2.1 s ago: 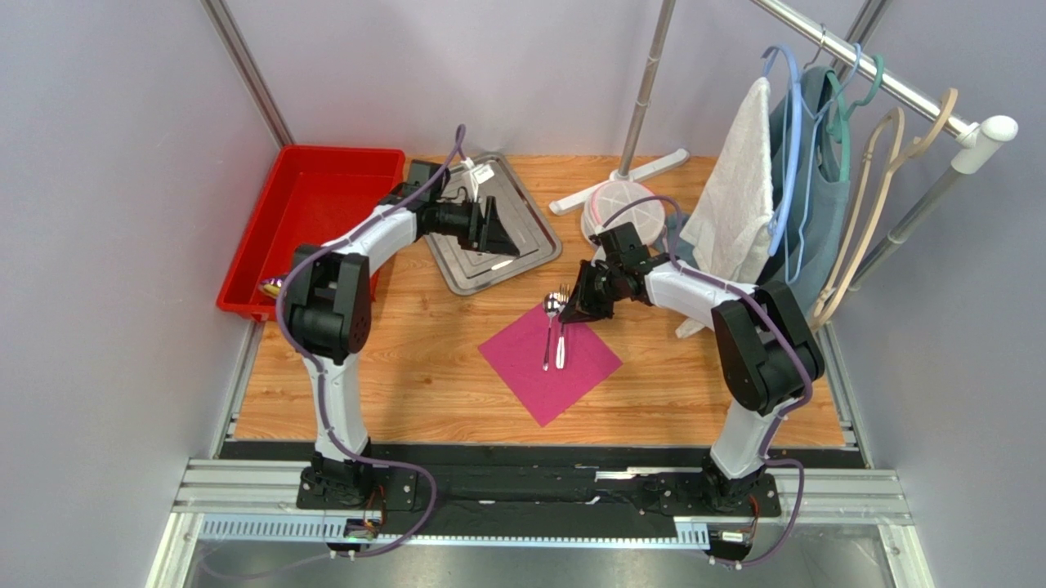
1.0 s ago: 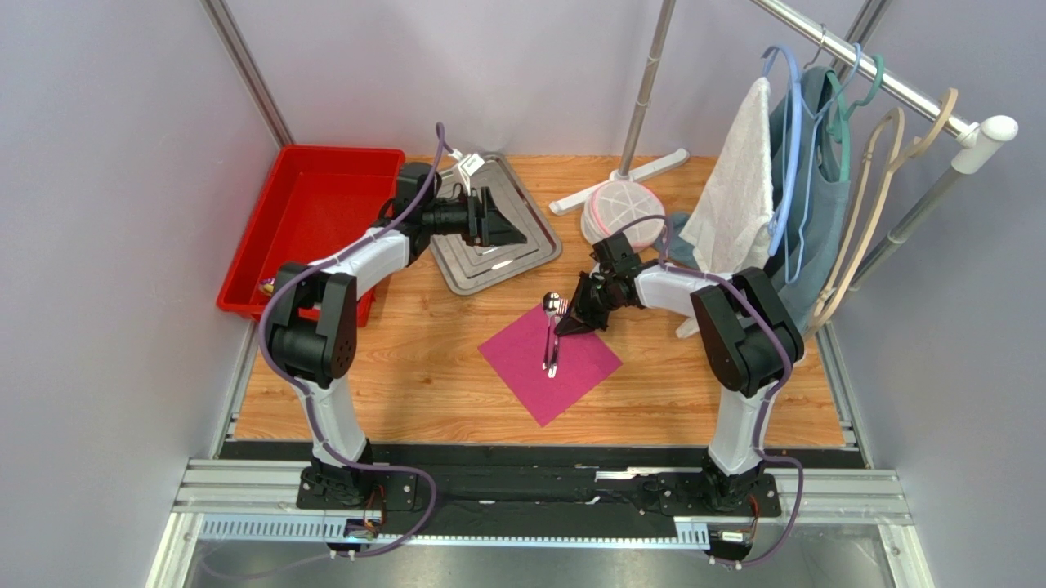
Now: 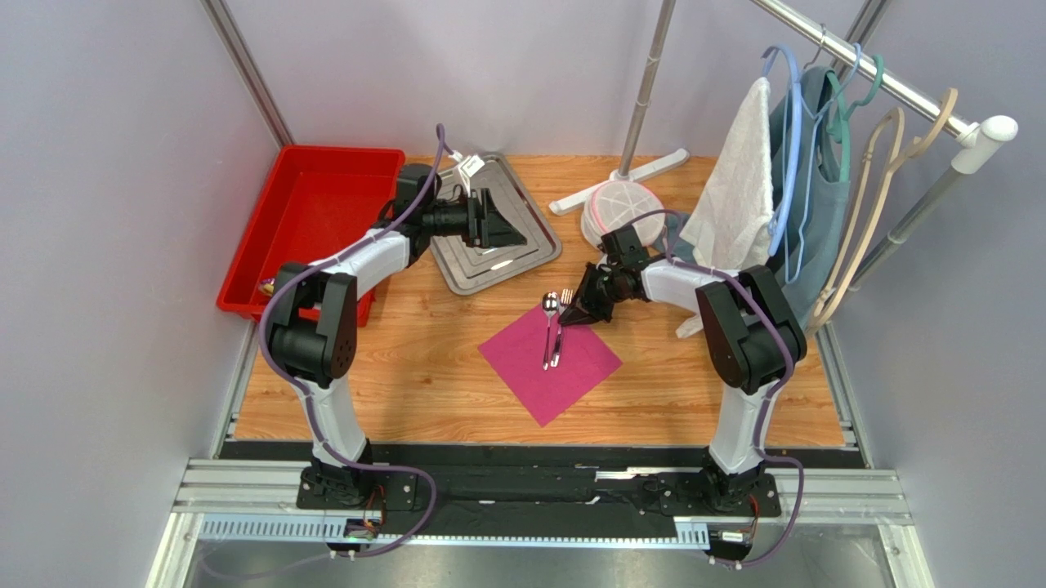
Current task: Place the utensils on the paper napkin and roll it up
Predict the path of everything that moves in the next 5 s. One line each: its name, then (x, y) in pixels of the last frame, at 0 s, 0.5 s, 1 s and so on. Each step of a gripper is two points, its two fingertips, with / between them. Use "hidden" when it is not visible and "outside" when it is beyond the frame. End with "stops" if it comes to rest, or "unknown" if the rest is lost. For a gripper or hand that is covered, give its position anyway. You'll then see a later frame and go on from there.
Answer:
robot's left gripper: (516, 240)/(527, 241) (516, 240)/(527, 241) (516, 240)/(527, 241) (498, 264)/(513, 278) (508, 376)/(501, 411) (537, 416)/(530, 432) (546, 418)/(542, 426) (545, 422)/(545, 422) (557, 363)/(557, 363) (553, 347)/(553, 347) (555, 337)/(555, 337)
robot's right gripper: (560, 321)/(561, 321) (559, 324)/(559, 324) (554, 324)/(557, 326) (556, 311)/(568, 319) (562, 325)/(587, 332) (571, 339)/(591, 344) (575, 336)/(594, 343) (577, 335)/(596, 341) (586, 332)/(594, 336) (585, 342)/(588, 344) (575, 349)/(578, 352)

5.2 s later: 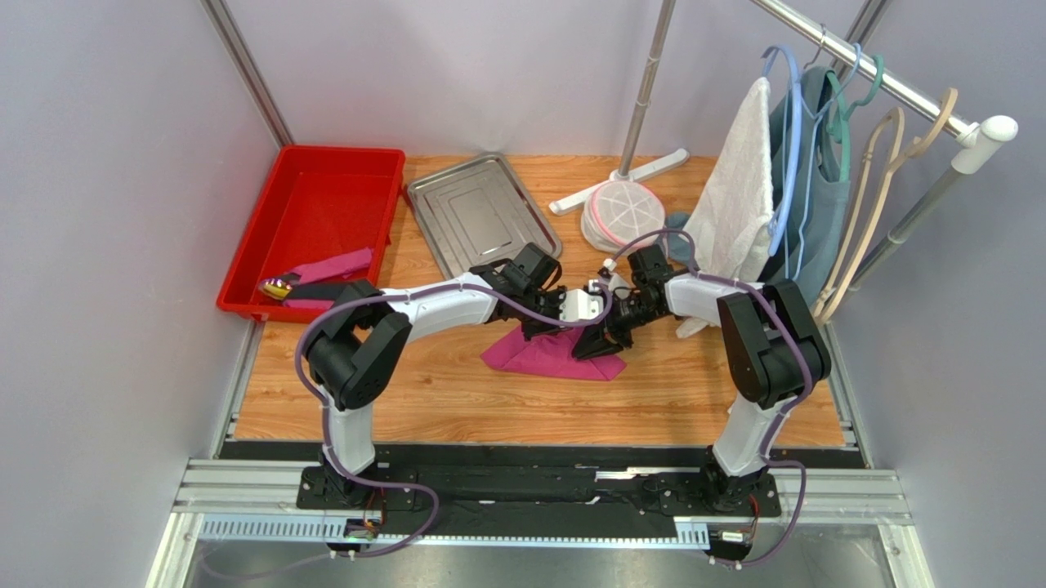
robot's left gripper: (556, 334)/(556, 334) (550, 323)/(552, 336) (534, 350)/(538, 356) (535, 367)/(539, 367) (515, 365)/(519, 364) stops
robot's right gripper: (572, 354)/(575, 356) (574, 366)/(575, 367) (575, 365)/(576, 365) (576, 362)/(577, 362) (576, 362)/(576, 362) (572, 356)/(574, 357) (551, 364)/(552, 365) (561, 366)/(562, 366) (571, 366)/(573, 366) (580, 365)/(583, 365) (586, 369)/(589, 369)

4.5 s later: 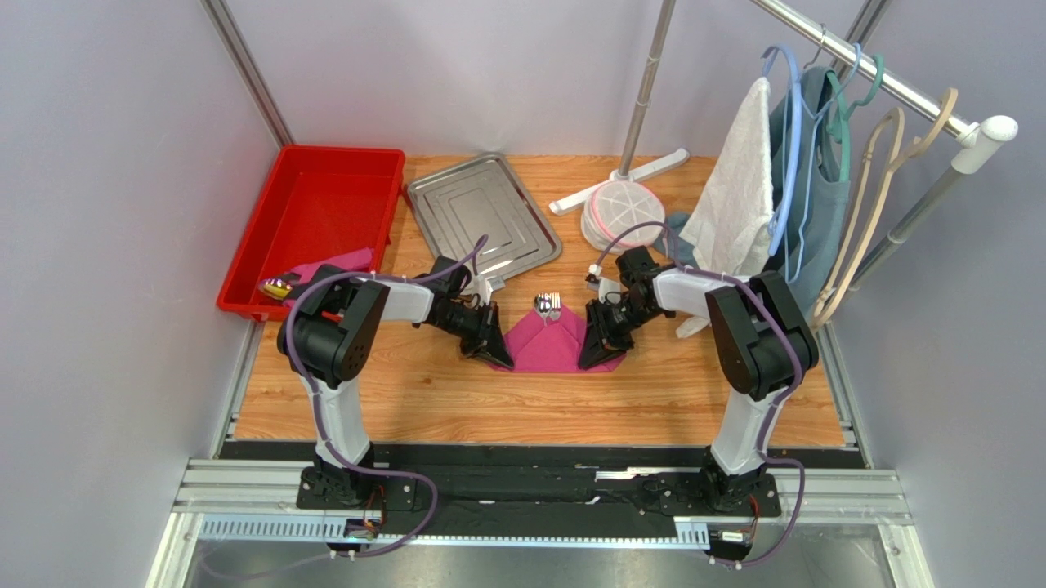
robot's left gripper: (513, 365)/(513, 365) (513, 365)/(513, 365) (512, 365)/(512, 365) (508, 362)/(509, 362) (505, 365)/(505, 365) (505, 365)/(505, 365) (511, 359)/(511, 359) (551, 332)/(552, 332) stops
robot's right gripper: (580, 365)/(583, 365) (586, 369)/(589, 369) (599, 369)/(601, 370) (601, 370)/(602, 370) (599, 366)/(601, 367) (569, 349)/(571, 350) (566, 351)/(568, 352) (566, 352)/(568, 352) (566, 352)/(568, 352) (565, 349)/(571, 351) (586, 341)/(619, 347)

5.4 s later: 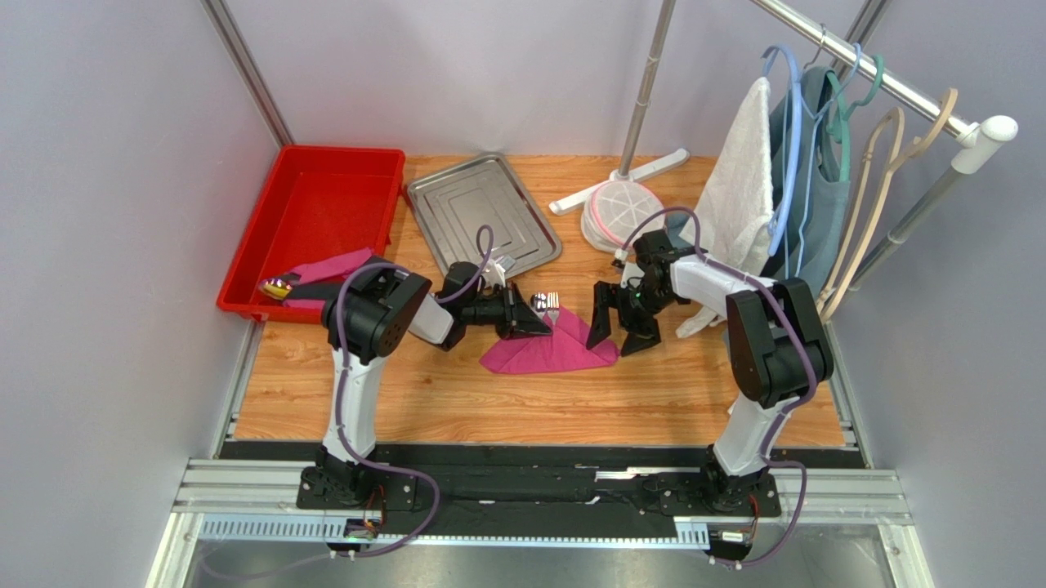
magenta paper napkin: (551, 345) (549, 345) (541, 345) (533, 345) (533, 345) (531, 345) stops
robot's left gripper: (551, 330)/(551, 330) (551, 330)/(551, 330) (551, 330)/(551, 330) (551, 329)/(551, 329) (538, 332)/(539, 332) (523, 352)/(523, 352) (522, 353)/(522, 353) (522, 353)/(522, 353) (523, 353)/(523, 353) (498, 333)/(503, 329) (515, 316)/(521, 312)
robot's right gripper: (588, 347)/(621, 354) (578, 344)/(600, 355) (573, 339)/(580, 343) (559, 344)/(560, 345) (559, 342)/(559, 342) (554, 345)/(554, 345) (544, 344)/(544, 344) (535, 348)/(535, 348) (527, 349)/(535, 351) (518, 344)/(538, 350) (511, 341)/(538, 350)

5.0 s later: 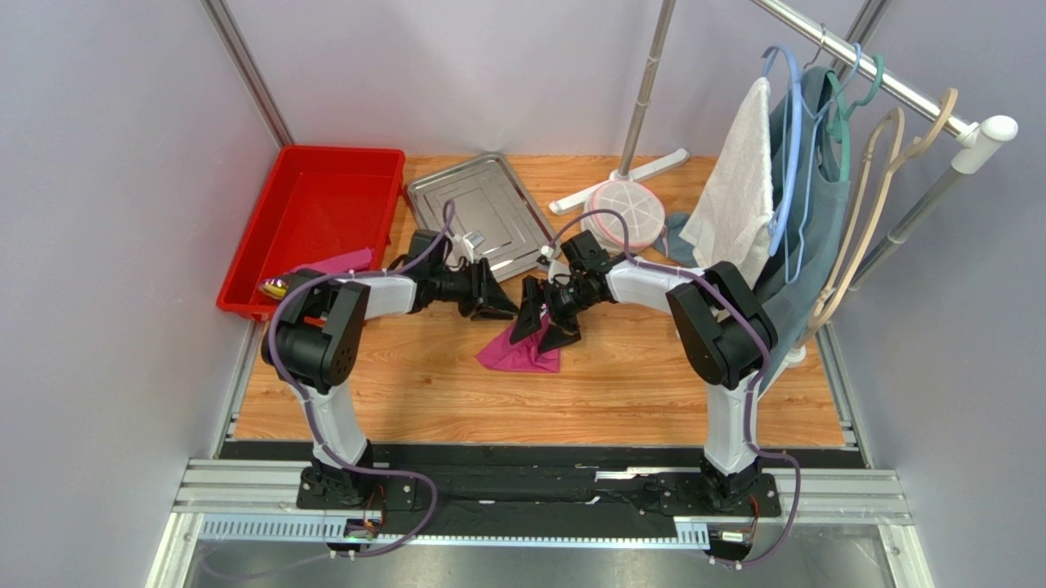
robot's left gripper: (513, 316)/(519, 312) (532, 323)/(537, 319) (532, 337)/(532, 337) (524, 345)/(524, 345) (524, 345)/(524, 345) (522, 340)/(523, 339) (535, 344)/(536, 344) (526, 362)/(526, 362) (527, 362)/(527, 362) (528, 359)/(528, 359) (533, 347)/(533, 347)
robot's right gripper: (512, 341)/(538, 350) (511, 339)/(537, 348) (510, 339)/(537, 348) (524, 329)/(527, 330) (534, 337)/(534, 337) (534, 340)/(534, 340) (532, 341)/(532, 341) (530, 335)/(533, 335) (530, 324)/(531, 324) (534, 334)/(534, 334) (532, 332)/(532, 332)

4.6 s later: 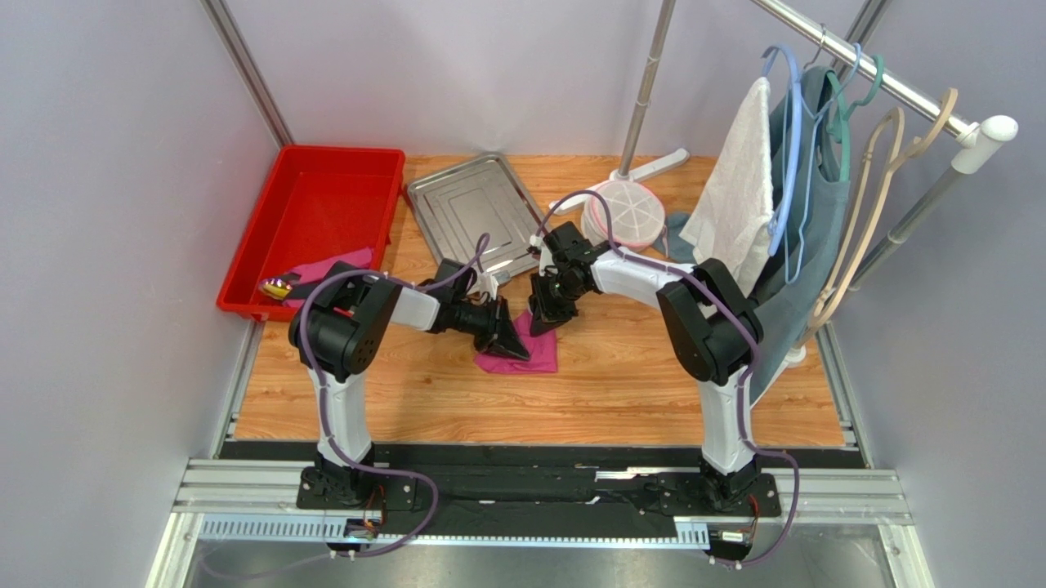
robot's left gripper: (528, 356)/(529, 356) (531, 351)/(531, 351) (528, 353)/(528, 353) (528, 353)/(528, 353) (528, 353)/(528, 353) (528, 353)/(528, 353) (519, 351)/(524, 348) (465, 349)/(483, 339) (495, 357)/(509, 346) (514, 338)/(526, 330) (491, 351)/(497, 345)

